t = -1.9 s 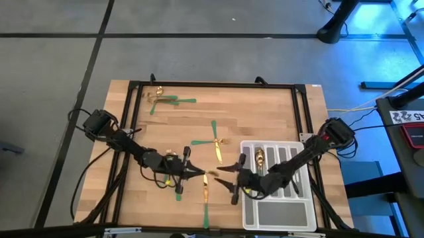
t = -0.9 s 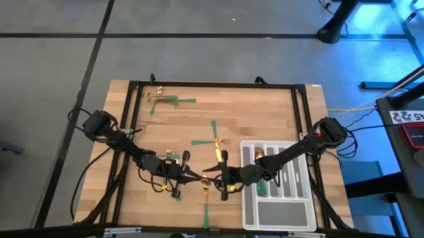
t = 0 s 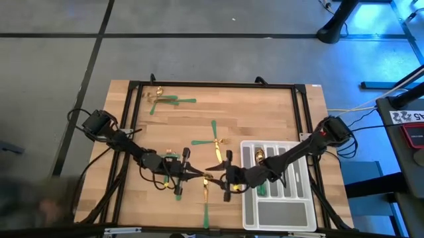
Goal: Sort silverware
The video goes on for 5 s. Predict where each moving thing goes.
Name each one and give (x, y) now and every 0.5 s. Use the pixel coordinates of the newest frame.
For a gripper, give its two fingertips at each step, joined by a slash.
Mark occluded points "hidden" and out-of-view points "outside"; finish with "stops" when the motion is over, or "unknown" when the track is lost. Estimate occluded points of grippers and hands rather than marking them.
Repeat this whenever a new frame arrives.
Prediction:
gold spoon with green handle: (199, 175) (199, 175) (203, 175) (235, 170) (257, 168) (260, 171) stops
robot's left gripper: (204, 176)/(204, 176) (204, 175)/(204, 175) (204, 176)/(204, 176) (205, 173)/(204, 179) (206, 171)/(204, 180) (206, 171)/(204, 180) (206, 171)/(204, 180) (206, 166)/(205, 175) (176, 115)/(180, 120) (156, 103)/(163, 106) (153, 106)/(158, 108)
robot's right gripper: (204, 178)/(205, 170) (203, 176)/(203, 171) (198, 175)/(198, 175) (216, 164)/(216, 164) (255, 167)/(255, 167) (261, 175)/(261, 175) (264, 174)/(265, 174) (262, 168)/(268, 166) (242, 161)/(246, 157) (235, 164)/(239, 159) (235, 166)/(239, 160)

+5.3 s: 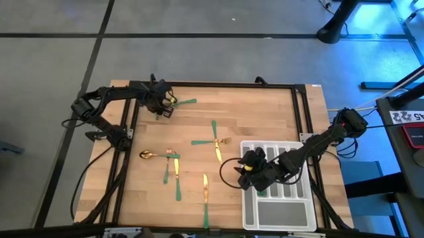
gold spoon with green handle: (159, 104) (169, 126) (170, 127) (170, 124) (170, 122) (173, 121) (176, 118) (179, 116) (183, 125) (187, 141) (181, 158)
gold knife with green handle: (178, 103) (183, 116) stops
gold fork with green handle: hidden (162, 120) (162, 120) (162, 119) (163, 118) (165, 118) (169, 118) (172, 118) (175, 118) stops
small gold fork with green handle: (163, 104) hidden (168, 124) stops
robot's left gripper: (159, 115)/(160, 116) (172, 130)/(172, 130) (166, 123)/(166, 124) (169, 113)/(175, 118) (165, 119)/(172, 123) (166, 109)/(171, 112) (164, 118)/(169, 120) (179, 115)/(180, 115) (190, 119)/(190, 119) (189, 141)/(189, 141) (182, 161)/(182, 161)
robot's right gripper: (234, 168)/(238, 162) (235, 171)/(238, 165) (233, 164)/(236, 158) (231, 151)/(234, 144) (232, 132)/(235, 126) (236, 128)/(239, 122) (236, 125)/(240, 120) (243, 127)/(246, 121) (235, 140)/(239, 135) (204, 164)/(206, 157) (180, 169)/(183, 161)

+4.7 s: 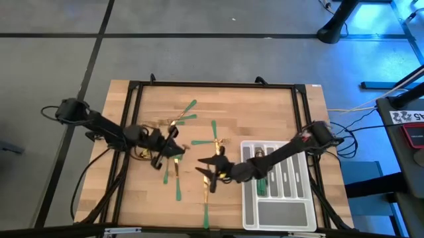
gold spoon with green handle: (184, 152) (179, 163) (182, 164) (231, 152) (260, 167) (261, 171) stops
robot's left gripper: (185, 153)/(185, 153) (182, 162)/(182, 162) (183, 163)/(183, 163) (192, 153)/(190, 159) (192, 152)/(190, 160) (192, 152)/(190, 159) (192, 153)/(190, 160) (192, 154)/(190, 161) (189, 164)/(187, 171) (193, 155)/(193, 160) (200, 135)/(202, 142)
robot's right gripper: (195, 167)/(197, 160) (177, 169)/(179, 161) (177, 163)/(178, 162) (226, 155)/(227, 155) (264, 190)/(264, 190) (265, 191)/(265, 191) (265, 191)/(265, 191) (258, 181)/(264, 180) (217, 173)/(221, 166) (207, 160)/(211, 153) (219, 147)/(221, 140)

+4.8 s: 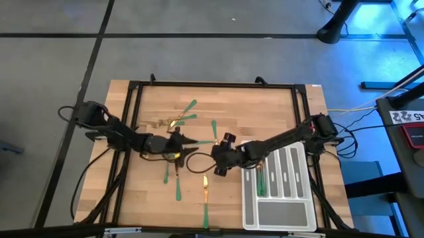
gold fork with green handle: (211, 141) (211, 141) (211, 141) (211, 141) (211, 141) (211, 142) (213, 145) (218, 157) (218, 157) (215, 163) (211, 170)
robot's left gripper: (199, 143)/(199, 148) (201, 131)/(203, 139) (195, 137)/(197, 143) (194, 141)/(194, 146) (202, 139)/(202, 147) (209, 142)/(210, 147) (213, 150)/(213, 151) (220, 157)/(220, 157) (219, 155)/(219, 155) (212, 167)/(212, 167) (213, 169)/(213, 169)
robot's right gripper: (212, 155)/(215, 148) (224, 136)/(227, 129) (217, 117)/(220, 111) (218, 131)/(222, 124) (223, 138)/(228, 131) (221, 141)/(226, 134) (233, 182)/(237, 174) (225, 181)/(230, 174) (223, 169)/(229, 163) (202, 172)/(207, 164) (202, 176)/(207, 168)

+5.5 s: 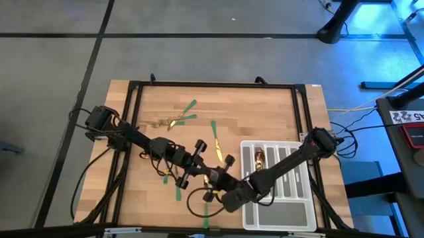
gold fork with green handle: (211, 171) (232, 166) (272, 177) (279, 178) (276, 176) (274, 174) stops
robot's left gripper: (213, 170)/(212, 170) (221, 162)/(220, 165) (221, 150)/(220, 156) (221, 151)/(220, 157) (221, 154)/(220, 160) (221, 154)/(220, 160) (221, 154)/(220, 160) (221, 157)/(219, 163) (192, 149)/(193, 154) (169, 159)/(172, 163) (165, 162)/(168, 165)
robot's right gripper: (201, 169)/(202, 169) (223, 166)/(224, 166) (274, 192)/(274, 192) (271, 196)/(271, 196) (273, 196)/(273, 196) (277, 193)/(277, 193) (275, 192)/(279, 192) (260, 168)/(264, 166) (226, 160)/(229, 154) (222, 162)/(224, 156) (219, 163)/(223, 155)

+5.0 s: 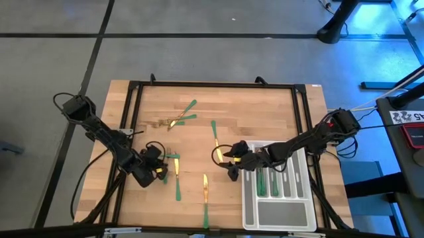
gold spoon with green handle: (160, 155) (160, 155) (160, 154) (161, 155) (162, 156) (177, 157) (199, 156) (209, 148) (214, 150) (227, 157) (258, 169)
robot's left gripper: (165, 162)/(168, 165) (166, 160)/(169, 162) (167, 157)/(170, 160) (168, 159)/(171, 162) (169, 161)/(169, 161) (177, 162)/(177, 162) (205, 149)/(205, 149) (210, 144)/(210, 144) (209, 146)/(209, 146) (204, 146)/(205, 150) (200, 143)/(203, 151)
robot's right gripper: (219, 163)/(223, 155) (219, 160)/(223, 151) (219, 162)/(224, 155) (216, 172)/(221, 165) (217, 176)/(220, 165) (217, 178)/(220, 167) (213, 180)/(216, 168) (206, 161)/(211, 150) (203, 151)/(205, 147) (219, 153)/(219, 153) (268, 186)/(268, 186)

